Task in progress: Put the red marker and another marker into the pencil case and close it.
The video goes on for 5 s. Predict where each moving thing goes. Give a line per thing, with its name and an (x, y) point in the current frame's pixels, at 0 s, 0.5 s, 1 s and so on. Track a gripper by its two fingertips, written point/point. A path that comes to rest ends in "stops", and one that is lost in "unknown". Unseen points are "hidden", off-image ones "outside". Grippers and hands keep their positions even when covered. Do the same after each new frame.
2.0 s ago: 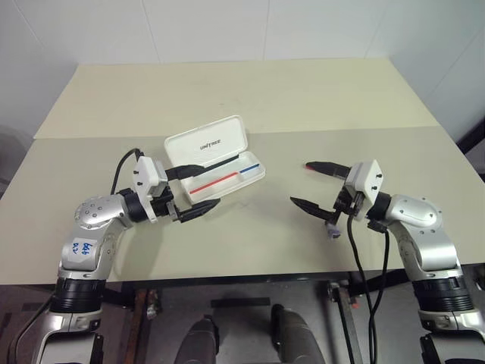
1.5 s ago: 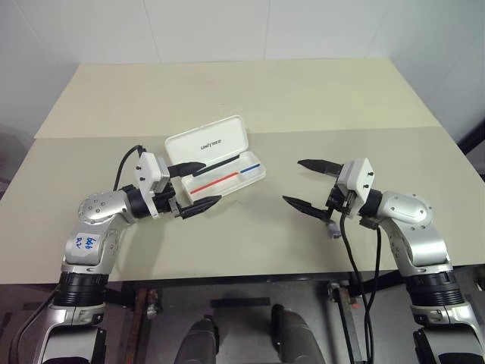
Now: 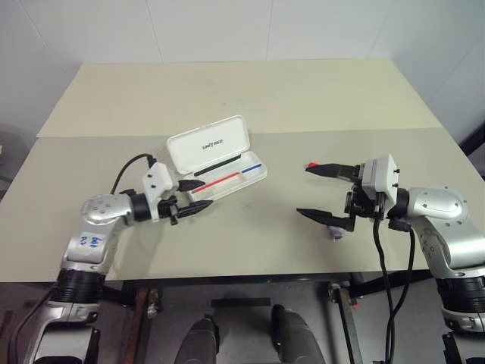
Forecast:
white pencil case: (215, 161) (215, 161) (215, 161) (227, 167) (247, 179) (252, 184) (251, 184) (249, 184) (244, 184) stops
left gripper: (205, 183)/(213, 201) (209, 188)/(217, 205) (213, 190)/(220, 201) (223, 199)/(227, 205) (233, 212)/(236, 218) (237, 216)/(239, 231) (241, 209)/(242, 239) (233, 193)/(237, 229) (212, 182)/(220, 219) (194, 180)/(205, 218) (177, 178)/(189, 216)
right gripper: (305, 170)/(296, 209) (308, 174)/(299, 214) (310, 172)/(300, 213) (313, 168)/(301, 210) (314, 166)/(301, 208) (313, 170)/(301, 211) (310, 173)/(300, 213) (313, 167)/(304, 202) (324, 161)/(311, 187) (337, 163)/(321, 183) (335, 170)/(329, 176)

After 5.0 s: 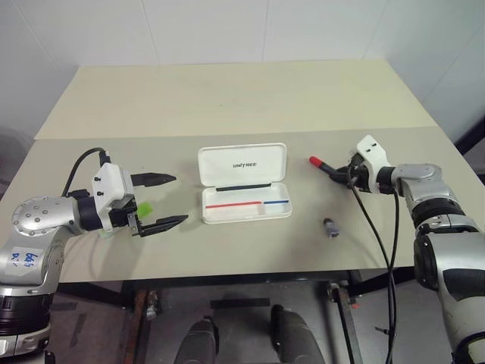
red-capped black marker: (333, 172) (335, 168) (315, 178) (256, 189) (237, 192) (236, 193) (236, 193) (239, 193) (241, 193) stops
green highlighter: (124, 222) (120, 224) (119, 224) (119, 224) (119, 224) (119, 224) (119, 224) (121, 223) (124, 221) (127, 218) (158, 206)
left gripper: (177, 178)/(189, 216) (189, 172)/(199, 210) (190, 175)/(199, 212) (172, 187)/(183, 222) (168, 189)/(181, 225) (164, 189)/(179, 224) (130, 199)/(149, 231) (114, 209)/(132, 233) (116, 215)/(128, 231) (117, 220)/(126, 229) (145, 206)/(153, 218)
right gripper: (335, 170)/(329, 176) (338, 165)/(333, 173) (318, 174)/(314, 183) (259, 184)/(257, 194) (239, 182)/(239, 196) (244, 166)/(246, 203) (266, 172)/(266, 212) (274, 176)/(277, 220) (280, 185)/(285, 230) (286, 191)/(292, 238) (280, 190)/(285, 236)

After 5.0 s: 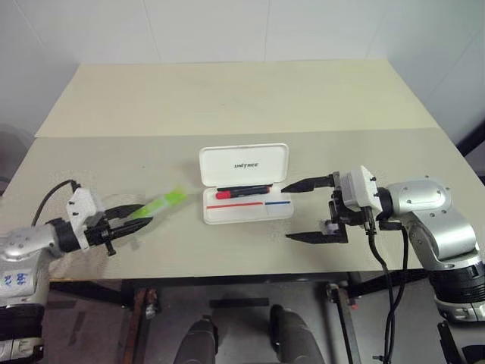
green highlighter: (158, 206) (213, 194) (237, 202) (242, 215) (242, 215) (242, 215) (241, 215) (239, 215) stops
small purple eraser: (333, 229) (333, 229) (333, 229) (336, 230) (336, 230) (336, 230) (336, 229) (333, 227) (304, 205) (284, 199) (281, 208)
left gripper: (145, 206)/(153, 218) (203, 191)/(207, 205) (227, 197)/(231, 211) (233, 191)/(236, 218) (236, 187)/(238, 219) (234, 189)/(236, 224) (230, 189)/(232, 226) (229, 186)/(231, 224) (225, 187)/(228, 224) (218, 192)/(224, 229) (216, 193)/(222, 231)
right gripper: (280, 190)/(285, 236) (286, 193)/(284, 236) (296, 193)/(288, 236) (297, 193)/(288, 234) (302, 189)/(290, 228) (328, 199)/(307, 225) (348, 218)/(324, 228) (334, 219)/(324, 223) (296, 198)/(292, 205) (277, 194)/(275, 203) (269, 194)/(270, 212)

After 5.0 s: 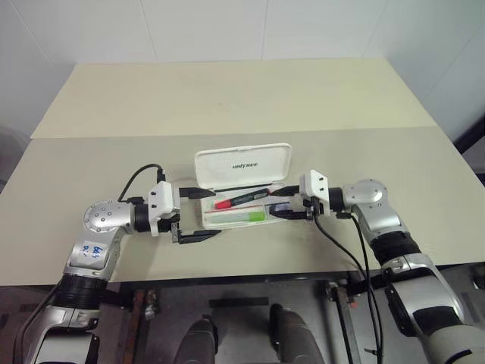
left gripper: (216, 193)/(222, 231) (219, 189)/(225, 226) (223, 199)/(227, 224) (226, 210)/(228, 223) (230, 221)/(230, 224) (237, 214)/(237, 217) (239, 209)/(239, 212) (239, 204)/(239, 207) (239, 227)/(239, 231) (238, 216)/(238, 219) (183, 183)/(185, 186)
right gripper: (269, 194)/(270, 212) (260, 171)/(258, 206) (283, 176)/(277, 211) (305, 180)/(296, 216) (323, 184)/(310, 220) (316, 179)/(302, 215) (311, 175)/(297, 211) (308, 171)/(293, 209) (311, 176)/(296, 212) (305, 177)/(292, 213) (306, 176)/(293, 212)

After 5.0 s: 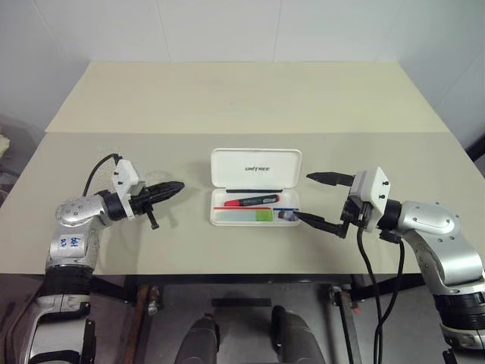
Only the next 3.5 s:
white pencil case: (253, 187) (254, 188) (255, 192) (255, 206) stops
left gripper: (183, 183)/(185, 186) (199, 159)/(201, 162) (218, 163)/(219, 167) (234, 191)/(235, 194) (243, 195)/(243, 198) (251, 199)/(252, 202) (215, 184)/(222, 210) (196, 174)/(208, 209)
right gripper: (306, 176)/(293, 212) (308, 178)/(296, 214) (311, 180)/(298, 216) (309, 178)/(295, 213) (309, 178)/(294, 214) (309, 178)/(293, 214) (318, 174)/(302, 209) (329, 169)/(312, 203)

